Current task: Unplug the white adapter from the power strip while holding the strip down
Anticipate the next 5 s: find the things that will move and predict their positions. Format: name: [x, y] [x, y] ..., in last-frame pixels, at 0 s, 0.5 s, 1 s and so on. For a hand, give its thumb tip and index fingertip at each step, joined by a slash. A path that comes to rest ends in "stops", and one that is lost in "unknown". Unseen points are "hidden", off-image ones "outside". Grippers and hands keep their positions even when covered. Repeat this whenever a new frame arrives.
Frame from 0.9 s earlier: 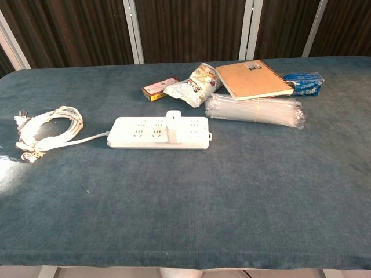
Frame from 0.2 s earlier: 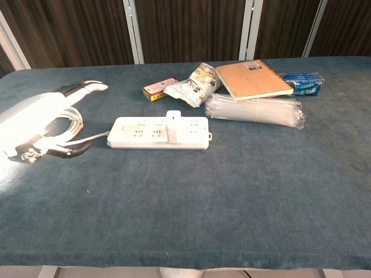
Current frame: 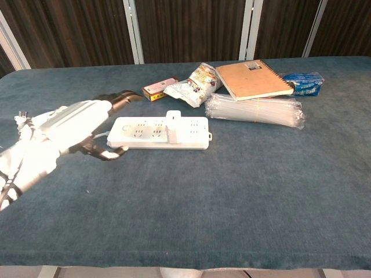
white power strip: [159, 133] [159, 133] [159, 133] [159, 133] [160, 132] [159, 134] [161, 134] [162, 134] [163, 137] [159, 140] [153, 144]
left robot hand: [127, 148]/[143, 97] [166, 152]/[183, 107] [171, 149]/[184, 103] [177, 147]/[187, 103] [182, 142]/[190, 106] [180, 144]/[188, 116] [183, 143]/[189, 117] [183, 142]/[189, 116] [184, 145]/[190, 117] [180, 149]/[187, 121] [180, 144]/[187, 119]
right robot hand: outside outside outside outside outside outside [306, 120]/[264, 96] [269, 130]/[231, 108] [239, 144]/[205, 125] [231, 162]/[198, 145] [224, 163]/[193, 145]

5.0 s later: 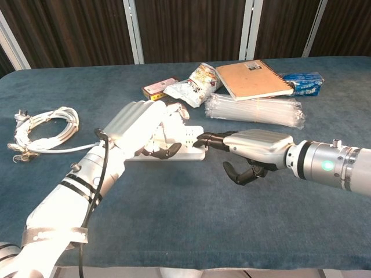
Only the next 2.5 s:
white adapter: [173, 127] [149, 106] [79, 102] [55, 146] [50, 153] [46, 159]
left robot hand: [180, 144]/[187, 119] [157, 124]/[166, 96] [90, 118]/[99, 87] [65, 157]/[75, 122] outside outside
right robot hand: [224, 163]/[193, 145] [231, 149]/[199, 131] [267, 94]/[231, 71] [301, 83]/[263, 56] outside outside

